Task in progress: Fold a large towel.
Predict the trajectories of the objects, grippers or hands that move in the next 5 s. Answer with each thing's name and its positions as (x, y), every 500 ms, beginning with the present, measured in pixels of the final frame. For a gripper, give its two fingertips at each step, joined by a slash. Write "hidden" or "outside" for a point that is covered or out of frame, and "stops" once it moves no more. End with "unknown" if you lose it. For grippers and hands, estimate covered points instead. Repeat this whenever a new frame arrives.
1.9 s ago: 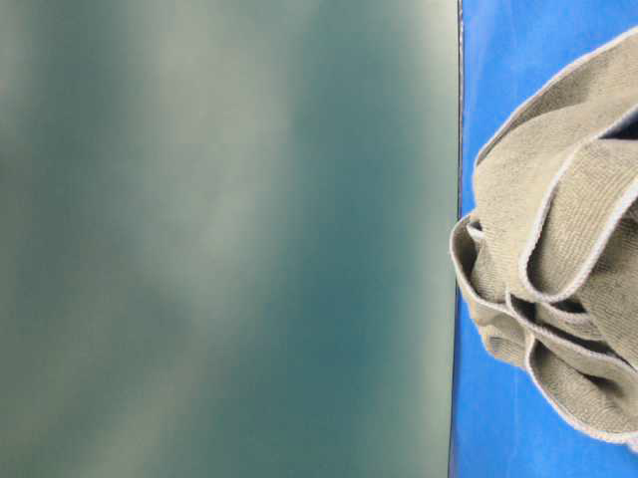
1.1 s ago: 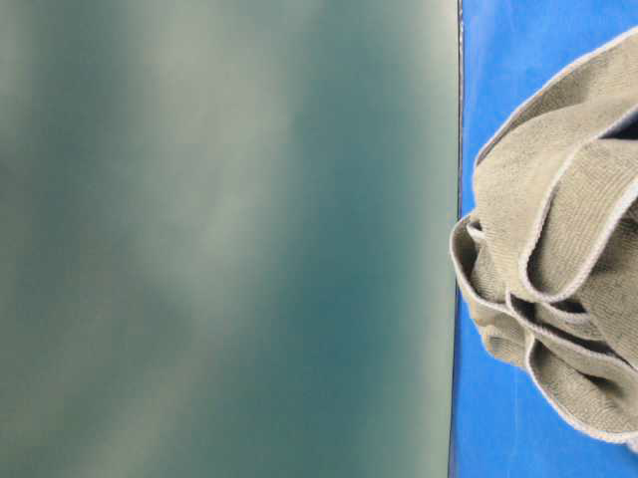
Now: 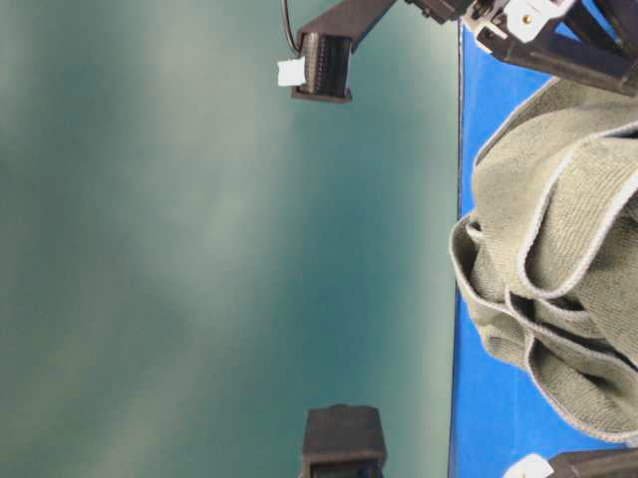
large beige towel: (566, 244) (507, 252) (448, 260) (334, 264) (249, 244) (237, 235) (277, 239) (329, 239) (357, 239) (444, 239) (538, 239)
right gripper: (636, 88)/(636, 68) (437, 56)/(440, 42) (238, 25)/(242, 16) (70, 29)/(75, 23) outside outside outside outside (52, 17)/(56, 10) (184, 29)/(188, 22) outside

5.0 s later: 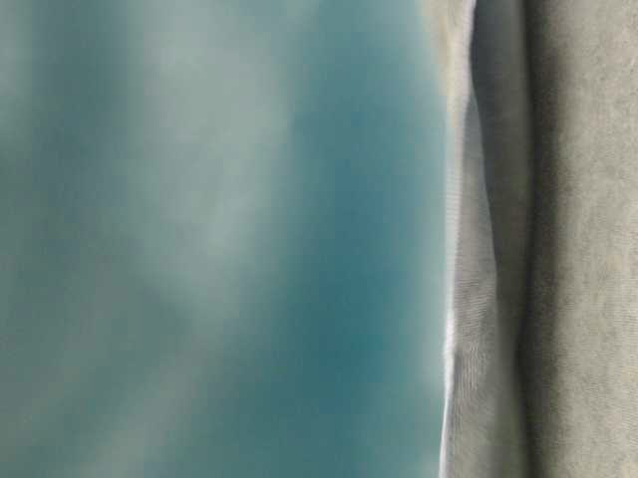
large beige towel: (543, 239) (574, 239) (574, 239) (574, 239) (575, 239) (575, 239) (573, 239) (499, 239) (440, 239) (390, 278) (349, 200)
right gripper: outside outside outside outside outside outside outside outside (207, 5)/(214, 2) (190, 98)/(198, 93) (171, 147)/(179, 141)

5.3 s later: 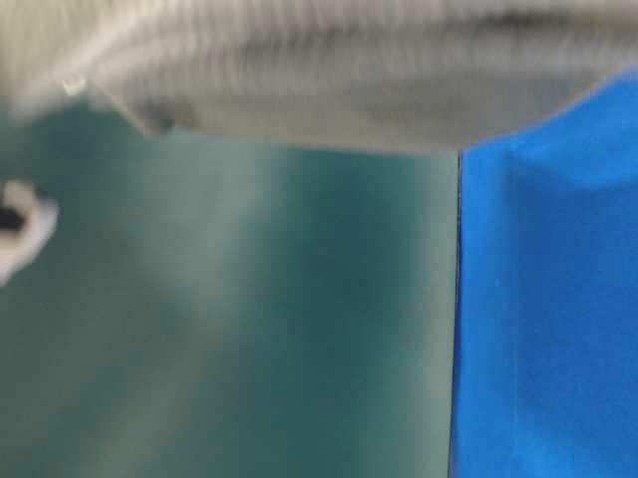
large beige towel: (329, 65) (330, 33) (530, 109) (541, 184) (555, 189) (562, 207) (562, 207) (562, 207) (553, 208) (519, 204) (518, 198)
left gripper: outside outside (369, 5)/(399, 25) outside outside (384, 379)/(421, 397) (390, 301)/(393, 325) (482, 283)/(486, 289) (468, 292)/(470, 299) (378, 298)/(379, 306) (405, 312)/(409, 322)
right gripper: (159, 131)/(167, 125) (128, 38)/(134, 32) outside (357, 240)/(363, 233) (354, 224)/(359, 218) (317, 150)/(322, 144) (393, 97)/(399, 90) (493, 110)/(497, 101) (474, 130)/(478, 122) (409, 126)/(413, 118) (396, 82)/(402, 74)

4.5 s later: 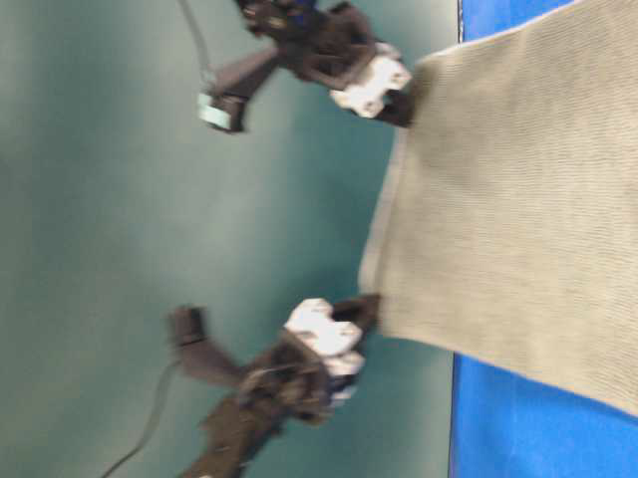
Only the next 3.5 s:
large beige towel: (518, 204) (518, 198) (541, 196) (580, 207) (595, 211) stops
left gripper: (377, 298)/(378, 306) (405, 313)/(409, 322) (465, 342)/(471, 349) outside outside outside outside outside
right gripper: (409, 125)/(413, 117) (396, 82)/(402, 74) (422, 38)/(429, 31) outside outside outside outside outside

